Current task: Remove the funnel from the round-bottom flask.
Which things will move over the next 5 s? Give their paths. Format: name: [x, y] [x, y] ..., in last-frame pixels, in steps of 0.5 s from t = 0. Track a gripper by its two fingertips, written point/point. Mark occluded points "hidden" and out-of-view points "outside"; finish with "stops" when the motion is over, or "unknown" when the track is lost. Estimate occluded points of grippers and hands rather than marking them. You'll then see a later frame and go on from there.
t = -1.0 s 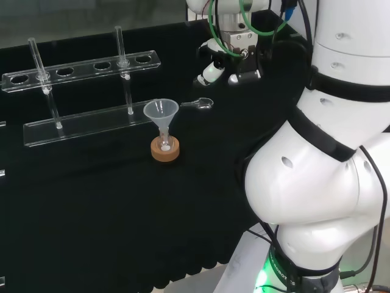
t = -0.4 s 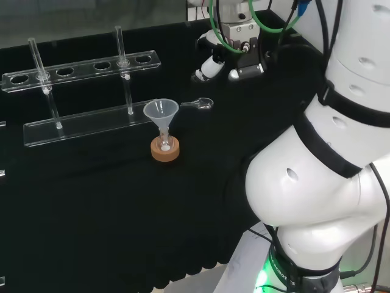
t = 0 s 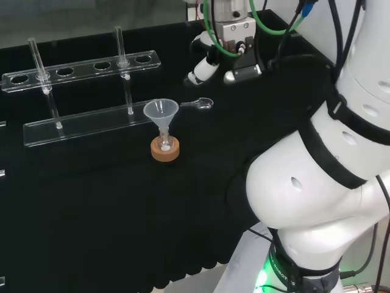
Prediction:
translucent plastic funnel: [161, 115] [161, 115] [161, 115] [161, 115] [161, 115] [161, 115] [161, 115] [161, 115] [161, 115] [163, 114] [163, 107]
robot gripper: [187, 82]/[193, 47] [169, 100]/[173, 62] [151, 110]/[154, 69] [144, 117]/[145, 78] [145, 120]/[145, 82] [148, 122]/[146, 86] [149, 124]/[148, 90] [150, 127]/[149, 94] [151, 130]/[151, 101] [153, 127]/[153, 109] [152, 120]/[152, 105]

